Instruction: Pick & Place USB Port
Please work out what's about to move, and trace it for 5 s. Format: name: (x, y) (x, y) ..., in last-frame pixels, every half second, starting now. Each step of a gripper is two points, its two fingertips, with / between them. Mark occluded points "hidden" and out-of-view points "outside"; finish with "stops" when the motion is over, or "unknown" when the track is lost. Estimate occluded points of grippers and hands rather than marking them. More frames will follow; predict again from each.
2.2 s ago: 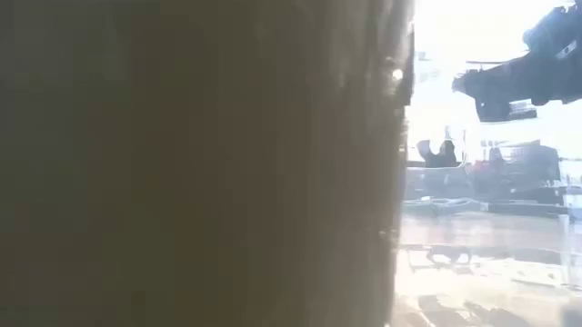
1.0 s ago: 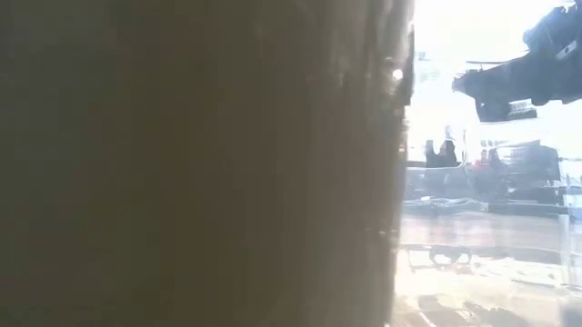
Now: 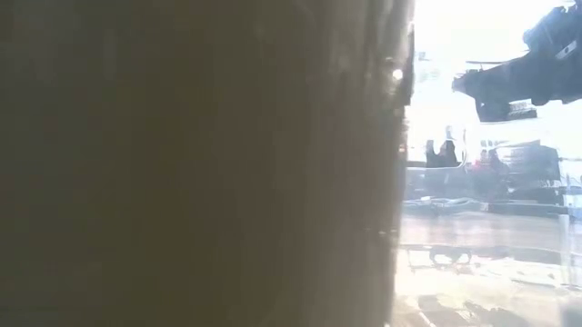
black robot gripper: (482, 120)/(502, 118) (482, 109)/(495, 108) outside outside outside outside outside (377, 141)/(409, 141) (375, 151)/(407, 151) (374, 162)/(407, 162) (380, 178)/(416, 178)

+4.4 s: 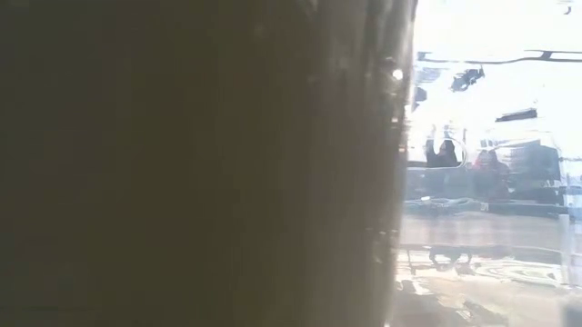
coiled light blue cable: (436, 206) (436, 206) (436, 206) (436, 206) (436, 206) (435, 199) (426, 172) (419, 133) (423, 64) hidden hidden
black robot gripper: (373, 159)/(405, 159) (379, 175)/(414, 175) (384, 192)/(424, 192) (391, 200)/(426, 200) (401, 201)/(418, 201) (404, 191)/(417, 191) (404, 158)/(418, 158) (403, 114)/(417, 114) (396, 41)/(409, 41) outside outside

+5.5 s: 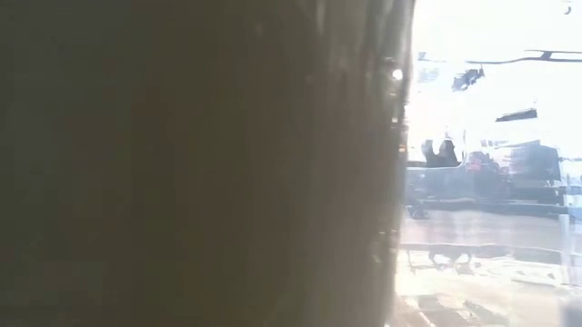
coiled light blue cable: hidden (477, 16) (500, 38) (486, 20) (501, 65) (508, 113) (509, 132) stops
clear plastic bin: (496, 200) (496, 200) (505, 200) (505, 200) (505, 200) (516, 198) stops

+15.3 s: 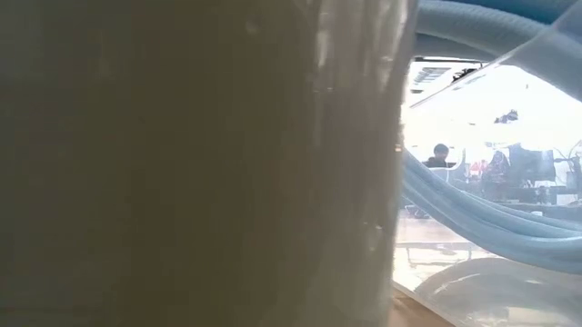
black robot gripper: outside outside outside outside outside outside (384, 105)/(418, 103) (396, 151)/(435, 150) (405, 190)/(444, 191) (400, 190)/(438, 191) (403, 191)/(444, 193)

